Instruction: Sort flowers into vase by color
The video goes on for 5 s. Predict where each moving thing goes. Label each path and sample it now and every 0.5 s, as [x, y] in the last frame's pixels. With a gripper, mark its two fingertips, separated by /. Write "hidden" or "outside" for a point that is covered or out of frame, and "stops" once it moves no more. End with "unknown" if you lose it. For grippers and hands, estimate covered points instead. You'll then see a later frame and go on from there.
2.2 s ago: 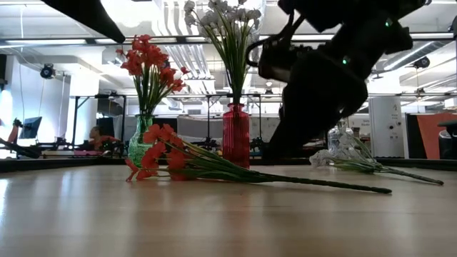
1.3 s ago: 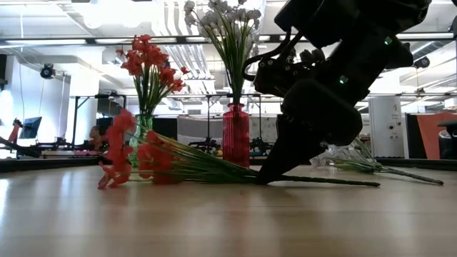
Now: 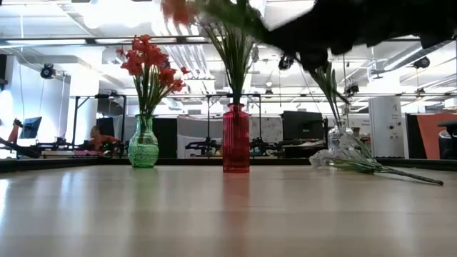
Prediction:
red artificial flower bunch: [232, 14] hidden [278, 15] [246, 13] [236, 18] [234, 20] [231, 19] [221, 18] [193, 19] [161, 21] [156, 19]
robot's right gripper: [264, 43]/[264, 43] outside outside outside outside outside outside outside outside outside outside/[273, 5]

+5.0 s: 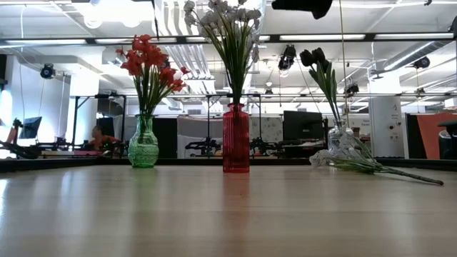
red artificial flower bunch: [156, 19] [155, 20] [146, 21] [145, 27] [146, 35] [147, 39] [148, 40] [149, 42] [151, 44] stops
robot's left gripper: outside outside [145, 8]/[145, 8] [147, 31]/[147, 31] [150, 48]/[150, 48] [150, 54]/[150, 54] [149, 53]/[149, 53] [151, 58]/[151, 58] [152, 61]/[152, 61] [150, 67]/[150, 67] [149, 69]/[149, 69]
robot's right gripper: outside/[273, 5] [270, 16]/[272, 24] [270, 16]/[271, 24] [269, 19]/[271, 27] [270, 20]/[272, 28] [270, 20]/[272, 28] [269, 23]/[271, 30] stops

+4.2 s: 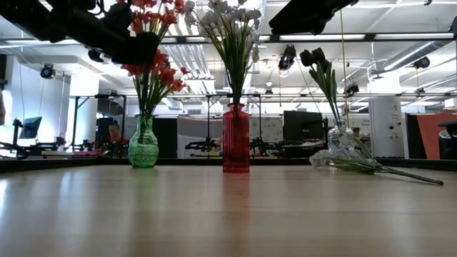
red artificial flower bunch: [151, 44] [150, 45] [149, 46] [148, 47] [148, 49] [147, 53] [146, 59] [148, 76] [148, 81] stops
robot's left gripper: [152, 63]/[152, 63] [149, 69]/[149, 69] [149, 69]/[150, 69] [146, 69]/[153, 69] [144, 69]/[155, 69] [141, 73]/[157, 74] [134, 77]/[154, 78] [136, 79]/[155, 82] [134, 80]/[152, 83] [129, 90]/[146, 92] [132, 96]/[141, 91]
robot's right gripper: [270, 26]/[272, 33] [270, 26]/[272, 33] [270, 26]/[273, 33] [270, 26]/[273, 33] [271, 27]/[273, 34] [272, 29]/[274, 35] [272, 29]/[274, 36] [271, 28]/[274, 36] [271, 28]/[274, 36] [272, 29]/[274, 36] [277, 36]/[280, 45]

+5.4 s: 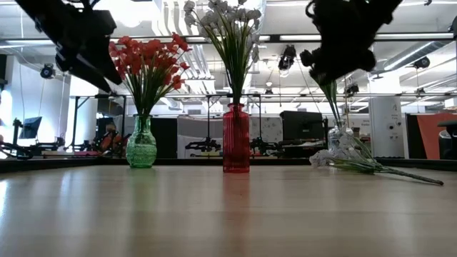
white artificial flower bunch: [364, 161] [364, 161] [364, 161] [364, 161] [364, 161] [358, 161] [348, 145] [337, 118] [311, 76] [282, 30] [254, 25]
robot's left gripper: [111, 92]/[120, 85] [112, 63]/[119, 54] [128, 28]/[132, 18] [132, 27]/[137, 20] [133, 31]/[138, 23] [132, 31]/[138, 24] [135, 36]/[141, 32] [139, 29]/[146, 27] [139, 29]/[149, 28] [139, 30]/[150, 30] [141, 32]/[151, 33]
robot's right gripper: [309, 75]/[317, 83] [352, 103]/[364, 107] [364, 119]/[379, 123] [370, 151]/[385, 149] [361, 157]/[376, 156] [367, 173]/[379, 170] [372, 173]/[372, 173] [359, 136]/[360, 136] [318, 64]/[319, 64] outside outside

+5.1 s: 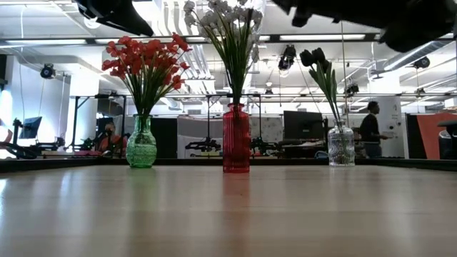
white artificial flower bunch: [248, 26] [224, 27] [224, 30] [226, 32] [226, 34] [224, 37] [223, 40] [221, 41] stops
robot's left gripper: [141, 33]/[152, 34] [143, 34]/[153, 37] [143, 34]/[153, 37] [143, 35]/[153, 37] [143, 35]/[153, 37] [143, 35]/[153, 37] [143, 35]/[153, 37] [144, 38]/[153, 38] [152, 41]/[161, 40] [169, 29]/[178, 30] [192, 26]/[199, 25]
robot's right gripper: outside outside [219, 11]/[219, 11] [221, 22]/[222, 22] [221, 27]/[221, 27] [218, 34]/[218, 34] [218, 40]/[218, 40] [218, 49]/[218, 49] [217, 51]/[218, 51] [216, 51]/[221, 50] [219, 53]/[226, 51]

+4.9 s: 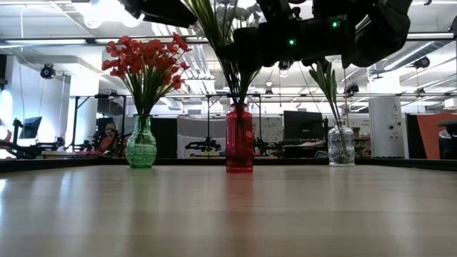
white artificial flower bunch: [218, 42] [219, 42] [219, 42] [218, 42] [218, 42] [218, 42] [218, 43] [220, 48] [222, 53] [221, 60] [218, 64]
robot's left gripper: [187, 24]/[193, 21] [199, 16]/[209, 14] [203, 20]/[208, 19] [204, 20]/[206, 20] [204, 20]/[206, 20] [204, 21]/[206, 21] [204, 22]/[206, 21] [207, 24]/[208, 24] [216, 52]/[218, 53] [213, 61]/[216, 63] [199, 61]/[206, 67]
robot's right gripper: [219, 53]/[226, 51] [218, 54]/[226, 52] [220, 49]/[228, 47] [238, 48]/[244, 51] [263, 101]/[273, 105] [240, 126]/[254, 130] [228, 127]/[241, 130] stops

